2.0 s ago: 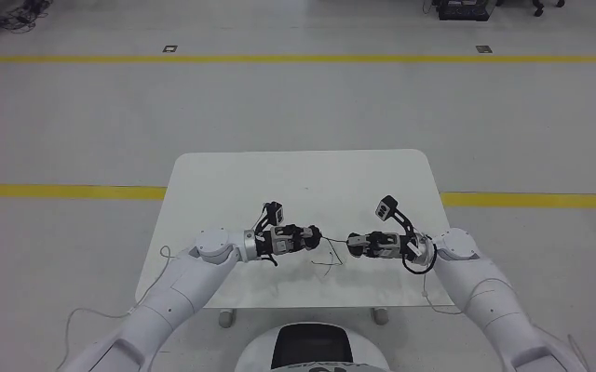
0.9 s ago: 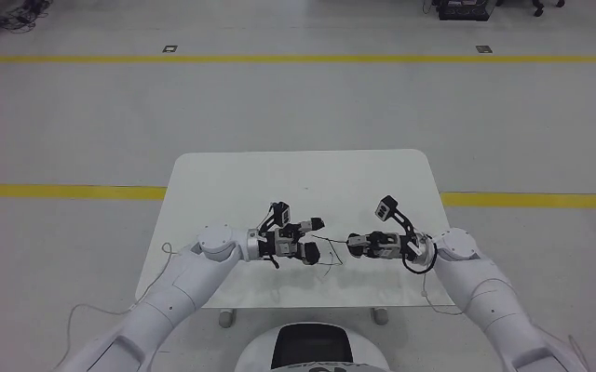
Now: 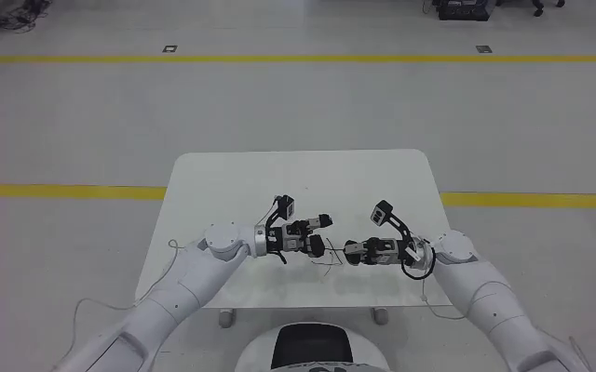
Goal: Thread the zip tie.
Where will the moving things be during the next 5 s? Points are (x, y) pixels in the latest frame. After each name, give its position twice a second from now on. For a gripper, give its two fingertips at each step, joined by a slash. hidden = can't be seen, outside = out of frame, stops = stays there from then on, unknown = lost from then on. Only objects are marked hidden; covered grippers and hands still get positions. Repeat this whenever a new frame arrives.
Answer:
robot's left gripper: (322, 248)/(328, 219) (324, 248)/(331, 220) (325, 251)/(332, 225) (325, 251)/(332, 225) (328, 249)/(334, 228) (333, 252)/(336, 239) (335, 251)/(337, 243) (336, 250)/(337, 246) stops

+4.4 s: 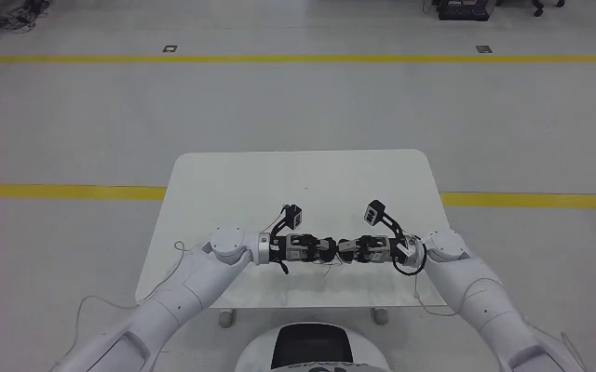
black zip tie: (321, 246) (321, 245) (320, 244) (314, 243) (305, 241) (296, 238) (289, 235) (289, 235) (286, 235) (272, 236) (266, 236)
robot's left gripper: (336, 248)/(337, 247) (336, 248)/(337, 248) (336, 247)/(336, 246) (332, 244)/(332, 243) (322, 237)/(322, 237) (306, 231)/(306, 231) (302, 231)/(302, 231) (302, 231)/(302, 231) (302, 231)/(302, 231) (285, 232)/(285, 231) (279, 231)/(279, 231)
robot's right gripper: (336, 249)/(336, 249) (336, 249)/(336, 250) (338, 244)/(336, 252) (355, 224)/(343, 253) (355, 224)/(343, 254) (345, 227)/(343, 253) (326, 244)/(347, 254) (321, 247)/(354, 241) (320, 251)/(354, 239) (320, 251)/(354, 239) (317, 257)/(350, 234)

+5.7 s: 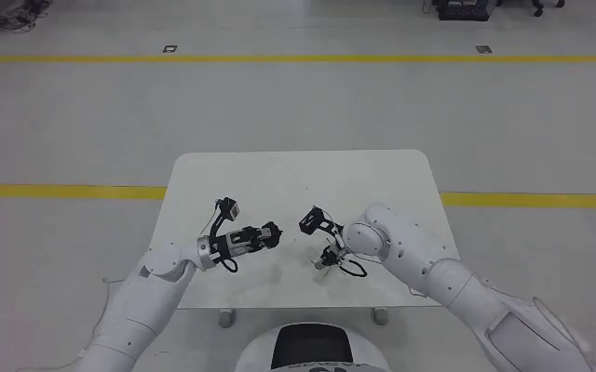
black zip tie: (327, 264) (327, 264) (327, 264) (327, 264) (327, 264) (327, 264) (326, 261) (324, 254) (324, 246) (323, 243) (326, 235)
robot's right gripper: (316, 269)/(343, 235) (319, 277)/(340, 238) (322, 273)/(334, 248) (321, 269)/(328, 253) (320, 269)/(328, 254) (320, 268)/(326, 255) (323, 261)/(323, 261) (320, 253)/(320, 252) (321, 245)/(322, 245) (319, 244)/(319, 243) (327, 231)/(327, 230)

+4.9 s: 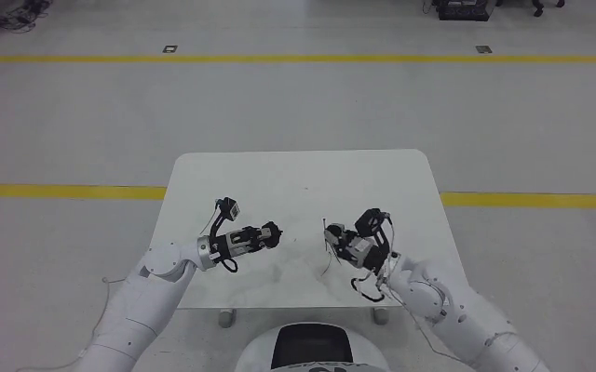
black zip tie: (266, 236) (266, 236) (266, 236) (289, 247) (297, 246) stops
black zip tie: (325, 235) (330, 232) (330, 232) (330, 232) (330, 232) (327, 230) (320, 228) stops
robot's left gripper: (279, 231)/(279, 231) (279, 231)/(279, 231) (279, 231)/(279, 231) (304, 246)/(304, 246) (309, 239)/(309, 239) stops

